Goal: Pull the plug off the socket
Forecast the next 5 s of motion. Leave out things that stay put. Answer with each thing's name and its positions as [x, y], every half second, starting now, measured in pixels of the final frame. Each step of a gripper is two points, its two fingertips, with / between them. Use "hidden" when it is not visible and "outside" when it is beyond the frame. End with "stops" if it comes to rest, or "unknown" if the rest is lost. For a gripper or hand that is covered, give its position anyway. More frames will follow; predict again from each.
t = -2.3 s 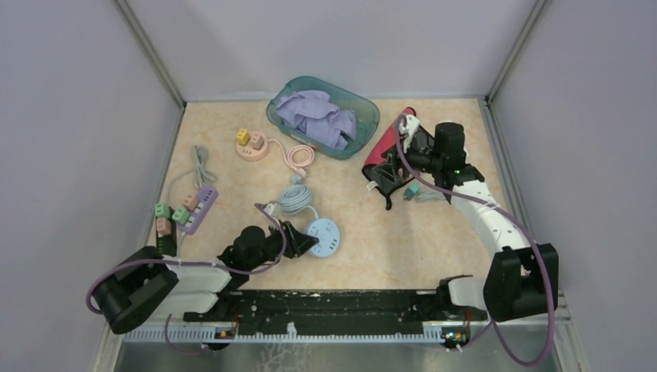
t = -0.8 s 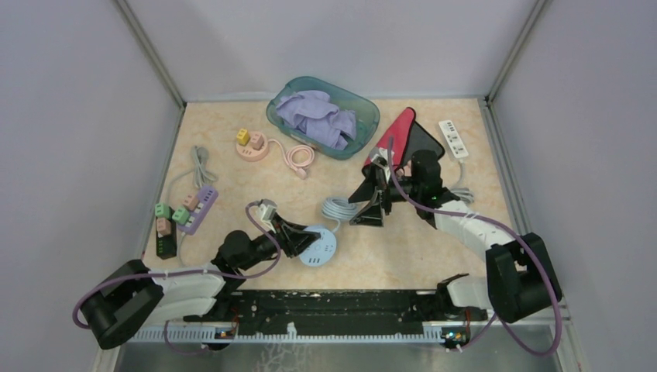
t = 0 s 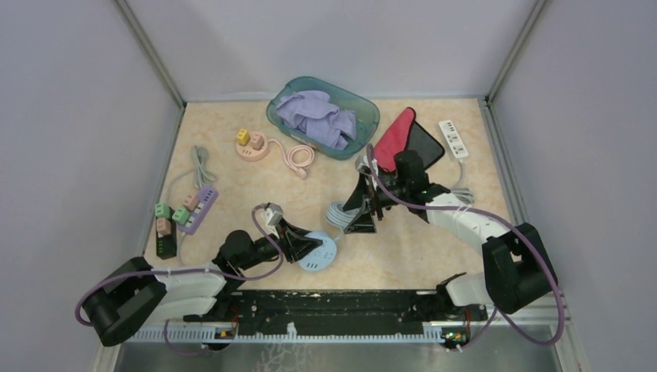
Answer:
round blue power socket: [317, 252] [320, 254] [326, 247] [358, 209] [390, 171] [426, 133] [449, 112] [435, 121] [431, 128] [428, 134] [426, 136]
robot's left gripper: [319, 235]/[322, 241] [326, 238]/[329, 245] [328, 237]/[330, 244] [309, 211]/[317, 230] [291, 209]/[303, 224] [290, 213]/[304, 226] [291, 215]/[305, 227] [291, 217]/[305, 228] [291, 218]/[305, 229] [292, 220]/[306, 230] [288, 213]/[304, 223]
robot's right gripper: [343, 230]/[342, 209] [335, 255]/[331, 231] [331, 253]/[329, 247] [337, 243]/[336, 236] [377, 194]/[378, 188] [443, 136]/[447, 133] [451, 124]/[456, 124] [436, 130]/[440, 131] [431, 136]/[435, 137] [430, 140]/[435, 142] [440, 136]/[451, 136]

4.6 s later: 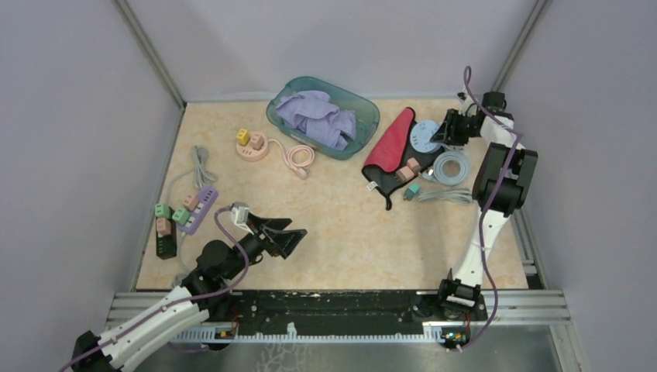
round pink power socket: [251, 147] [251, 147] [251, 147] hidden [251, 147] [251, 147] [251, 147] [252, 147] [254, 148] [257, 155] [273, 178]
yellow plug adapter: [242, 136] [242, 136] [242, 136] hidden hidden hidden hidden hidden hidden hidden [259, 165]
robot's left gripper: [292, 220]/[306, 230] [286, 209]/[303, 219] [280, 179]/[306, 189] [263, 162]/[287, 164] [256, 133]/[282, 137] [258, 121]/[281, 126] [247, 125]/[264, 127] [251, 135]/[265, 136] [254, 139]/[263, 139] [256, 140]/[263, 140] [273, 172]/[280, 172]
robot's right gripper: [431, 141]/[438, 143] [443, 129]/[453, 128] [427, 126]/[436, 120] [406, 155]/[412, 145] [404, 155]/[410, 145] [403, 159]/[409, 150] [402, 164]/[408, 155] stops

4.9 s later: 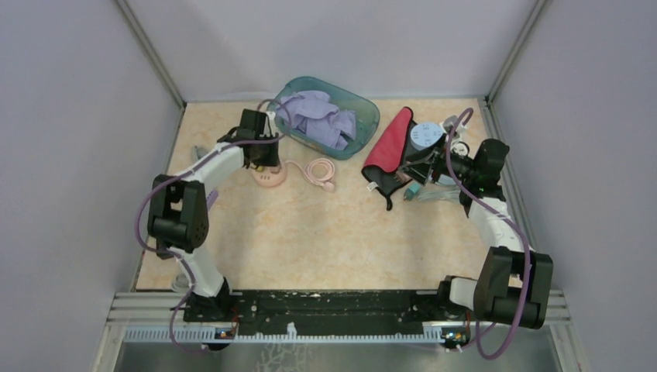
round pink power socket: [269, 173] [300, 217] [315, 231] [317, 232] [317, 232] [317, 232] [317, 232] [317, 232] [326, 227] [335, 224] [338, 225]
pink plug adapter: hidden hidden hidden hidden [321, 226] [321, 226] [321, 226] [321, 226] [330, 221] [339, 218] [341, 219]
yellow plug adapter: [259, 165] hidden hidden hidden [307, 222] [307, 222] [307, 222] hidden hidden hidden hidden
robot's left gripper: [271, 162]/[278, 163] [297, 215]/[304, 216] [315, 228]/[322, 229] [315, 227]/[331, 231] [296, 218]/[319, 228] [287, 225]/[311, 232] [296, 221]/[309, 224] [299, 223]/[309, 226] [306, 220]/[314, 222] [321, 218]/[328, 219] [323, 219]/[330, 219]
robot's right gripper: [399, 166]/[405, 157] [396, 167]/[402, 157] [396, 167]/[402, 157] [396, 167]/[402, 157] [395, 169]/[401, 158] [395, 169]/[399, 158] [395, 169]/[399, 158] [394, 169]/[399, 158] [377, 188]/[379, 175] [352, 228]/[351, 199] [343, 227]/[344, 205]

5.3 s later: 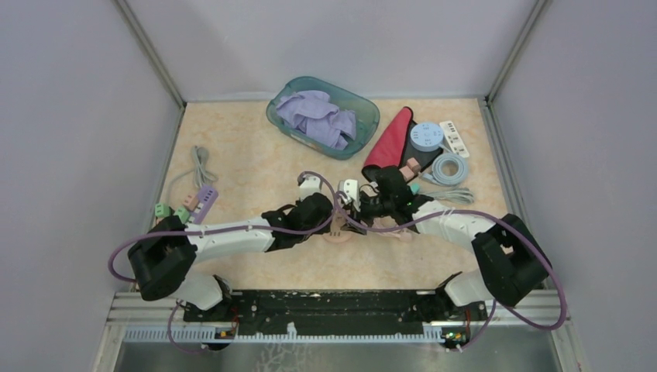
round pink power socket: [339, 226] [339, 227] [339, 228] [340, 230] [341, 231] [343, 232] [344, 233] [343, 232] [336, 229] [323, 230] [319, 231]
pink plug adapter: [341, 220] [341, 220] [341, 220] [342, 219] [343, 219] [344, 219] [344, 219] [346, 213] [359, 203] [373, 187] [381, 177]
robot's left gripper: [323, 220]/[331, 220] [323, 221]/[330, 221] [322, 222]/[329, 221] [323, 223]/[330, 223] [324, 223]/[331, 223] [325, 224]/[332, 224] [327, 225]/[334, 225] [327, 224]/[334, 224] [319, 222]/[326, 222] [301, 226]/[312, 227] [295, 222]/[322, 226]
robot's right gripper: [340, 228]/[341, 210] [339, 223]/[339, 212] [339, 222]/[341, 211] [337, 225]/[338, 214] [341, 227]/[341, 216] [343, 224]/[344, 213] [341, 226]/[342, 215] [344, 223]/[345, 212] [359, 207]/[360, 196] [371, 192]/[374, 183] [380, 179]/[385, 170]

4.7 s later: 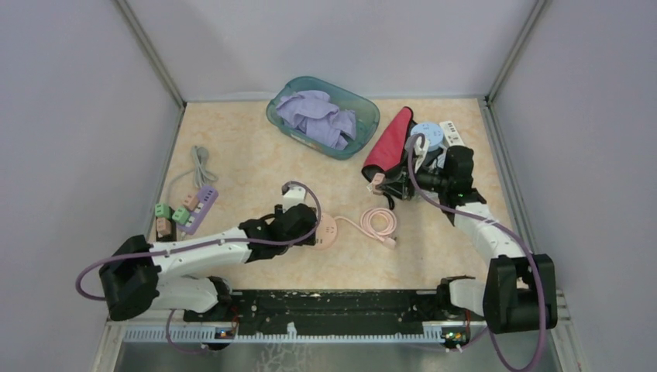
pink plug adapter: [378, 181] [384, 175] [396, 170] [402, 167] [403, 166] [404, 166] [409, 164] [414, 164] [414, 164] [415, 164] hidden
robot's left gripper: [294, 228]/[314, 230] [305, 208]/[330, 210] [338, 162]/[359, 147] [356, 162]/[376, 143] [368, 160]/[387, 140] [357, 161]/[376, 159] [323, 199]/[341, 214] [334, 149]/[351, 155] [385, 121]/[405, 119] [386, 120]/[408, 118] [329, 170]/[356, 187]
robot's right gripper: [377, 183]/[381, 174] [382, 177]/[387, 168] [393, 172]/[399, 164] [403, 167]/[409, 160] [402, 168]/[408, 161] [402, 170]/[408, 163] [405, 168]/[414, 164] [418, 163]/[428, 163] [414, 167]/[430, 167] [408, 162]/[433, 159] [390, 175]/[406, 157]

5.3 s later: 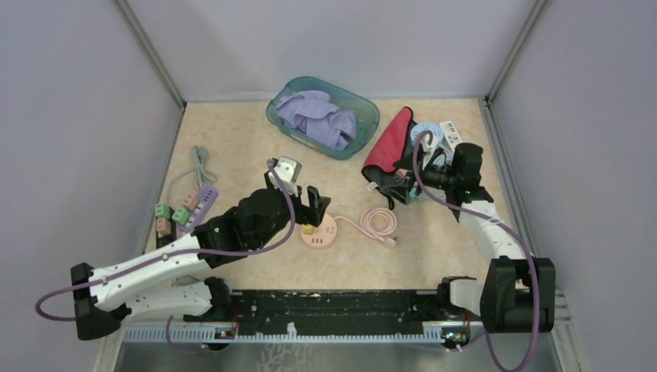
round pink power socket: [319, 231] [319, 231] [319, 231] [319, 230] [320, 226] [332, 220] [335, 218] [338, 216] stops
yellow plug adapter: [308, 224] [308, 224] [308, 224] [308, 224] hidden [322, 213] hidden hidden hidden [327, 209] hidden
robot's left gripper: [301, 188]/[328, 197] [298, 212]/[312, 214] [298, 219]/[312, 219] [303, 222]/[314, 223] [306, 217]/[313, 218] [317, 212]/[324, 216] [320, 209]/[326, 214] [325, 205]/[332, 210] [322, 203]/[328, 207] [323, 209]/[330, 213] [318, 207]/[325, 210]
robot's right gripper: [380, 187]/[392, 164] [377, 194]/[387, 170] [376, 195]/[386, 171] [374, 197]/[384, 173] [359, 203]/[366, 182] [339, 214]/[349, 200] [334, 216]/[337, 212] [335, 212]/[338, 209] stops

